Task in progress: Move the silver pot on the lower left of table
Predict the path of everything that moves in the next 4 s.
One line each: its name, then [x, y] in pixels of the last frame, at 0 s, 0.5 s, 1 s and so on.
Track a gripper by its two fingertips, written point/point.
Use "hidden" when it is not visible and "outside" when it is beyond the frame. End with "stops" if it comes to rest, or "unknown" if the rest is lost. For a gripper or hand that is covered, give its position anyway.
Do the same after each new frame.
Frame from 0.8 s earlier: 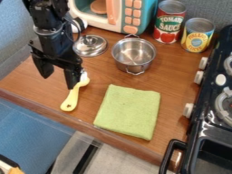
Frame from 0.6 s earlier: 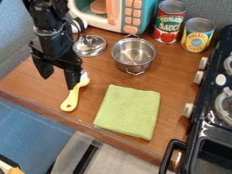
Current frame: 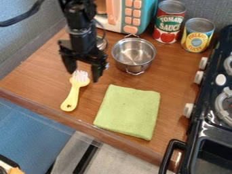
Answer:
silver pot: [134, 55] [134, 55] [133, 56] [132, 59] [112, 55] [89, 50] [62, 49] [56, 60] [49, 65]
black robot gripper: [71, 73]/[95, 82] [92, 58]/[116, 64] [98, 64]/[123, 64] [103, 70]/[121, 67] [86, 62]/[98, 60] [63, 52]/[70, 51] [36, 49]/[41, 48] [30, 60]/[36, 60] [22, 69]/[29, 69]

